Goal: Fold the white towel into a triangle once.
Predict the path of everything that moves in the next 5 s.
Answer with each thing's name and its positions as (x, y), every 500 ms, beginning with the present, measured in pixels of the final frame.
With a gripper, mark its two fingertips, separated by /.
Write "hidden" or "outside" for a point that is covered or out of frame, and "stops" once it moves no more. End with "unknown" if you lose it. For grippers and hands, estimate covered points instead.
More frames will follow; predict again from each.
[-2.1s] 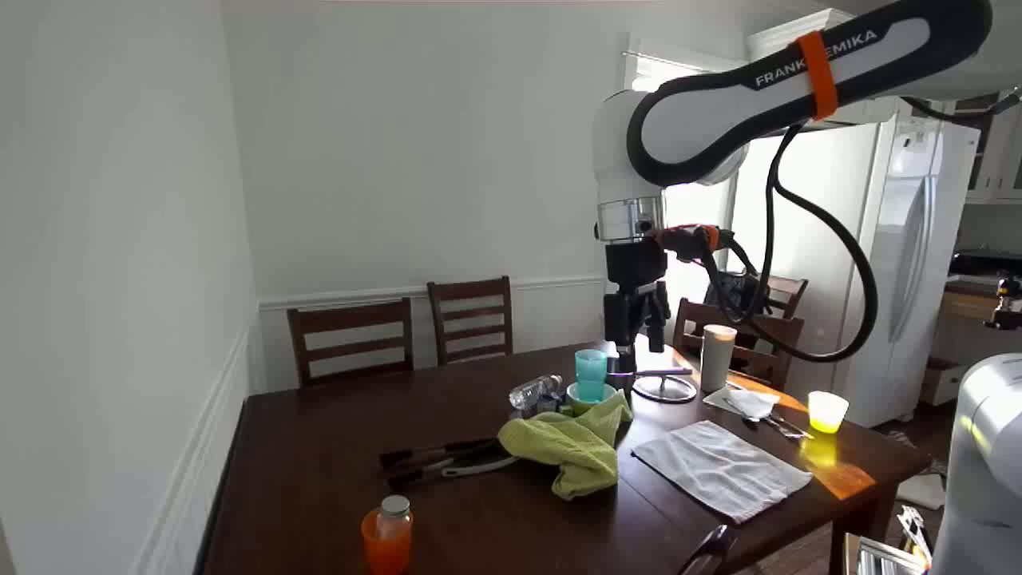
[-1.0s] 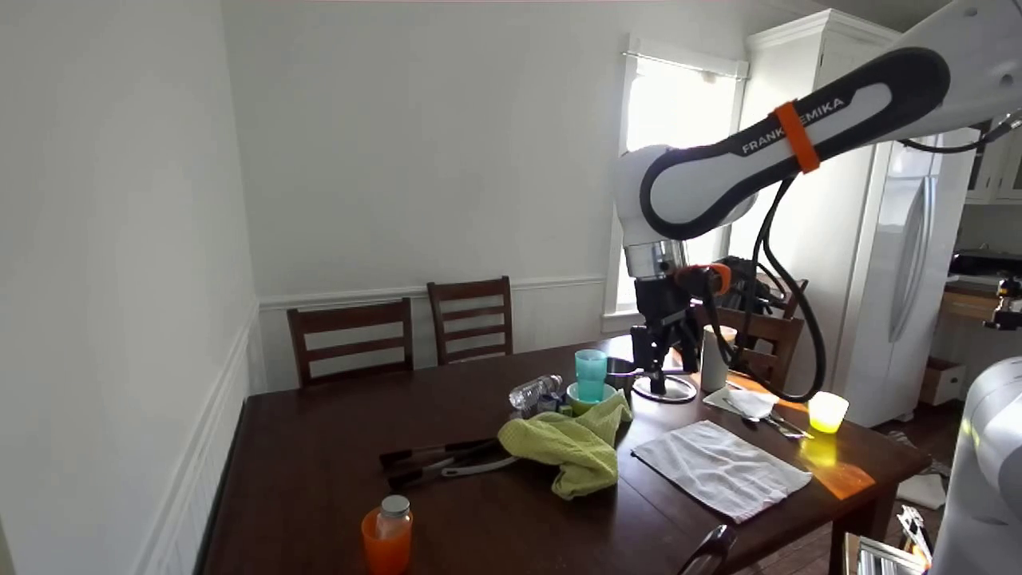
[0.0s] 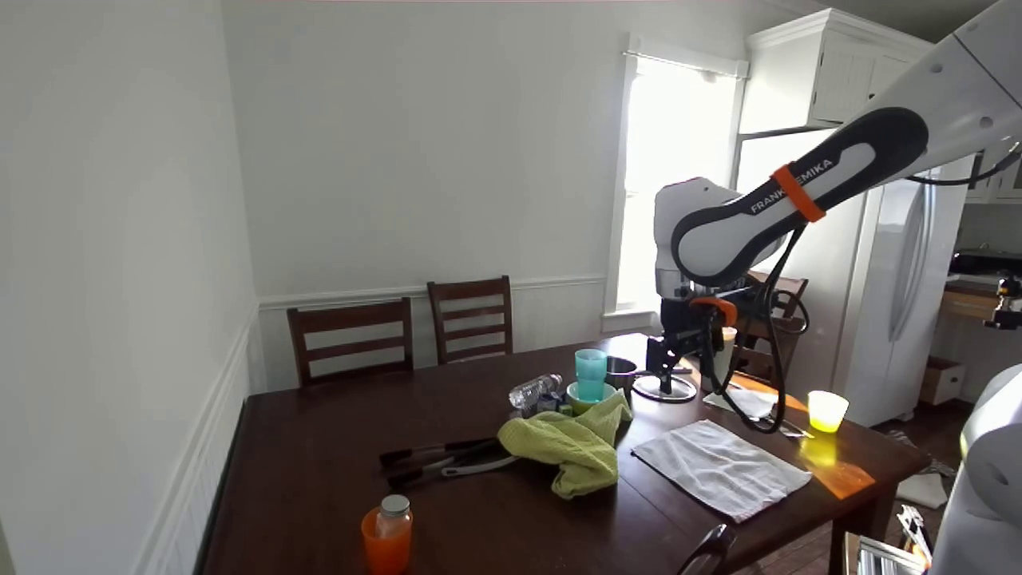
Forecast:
gripper: (704, 375)/(666, 390) (713, 403)/(671, 410) (701, 421)/(659, 424) (701, 423)/(660, 427) (689, 437)/(650, 438) (670, 445)/(631, 444) (659, 445)/(622, 444) (658, 449)/(621, 448) stops

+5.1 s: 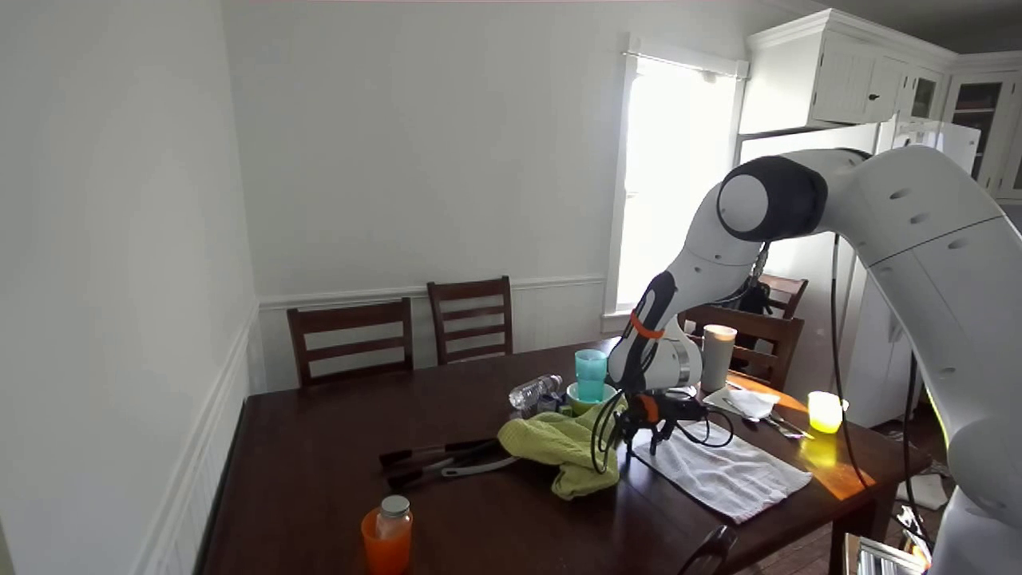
white towel: (722, 468) (721, 467) (720, 462) (720, 459) (725, 461) (730, 463) (737, 463) (744, 464) stops
gripper: (651, 451)/(629, 450) (644, 447)/(641, 447) (648, 419)/(646, 419) (667, 410)/(665, 409) (696, 419)/(693, 418) (723, 432)/(720, 432) (750, 443)/(748, 443) (768, 451)/(765, 451) (785, 456)/(782, 457) (791, 456)/(777, 459) (803, 446)/(769, 452)

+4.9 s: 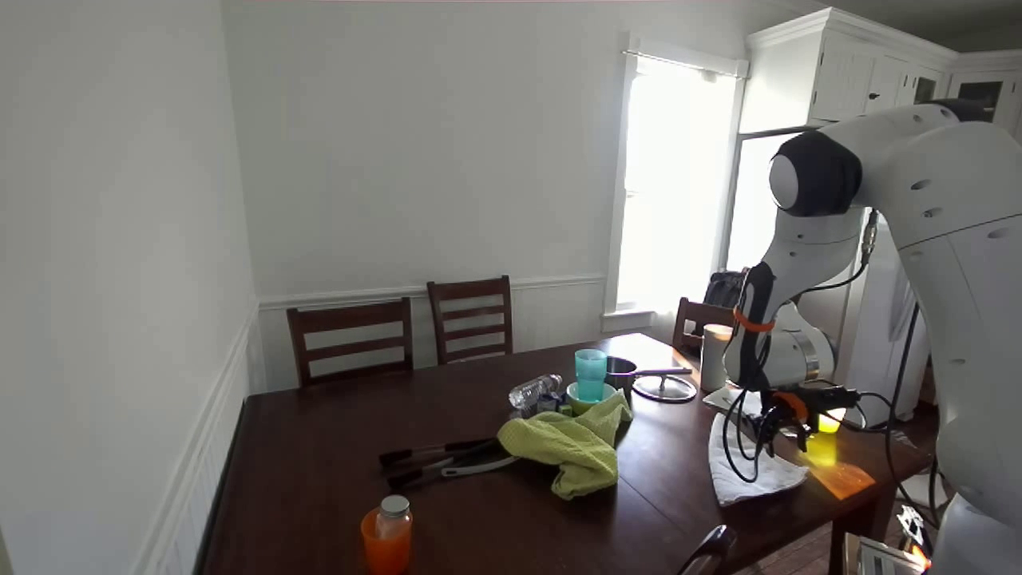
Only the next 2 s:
gripper: (800, 449)/(771, 454) (804, 435)/(764, 441) (794, 399)/(751, 400) (791, 365)/(747, 365) (783, 338)/(739, 339)

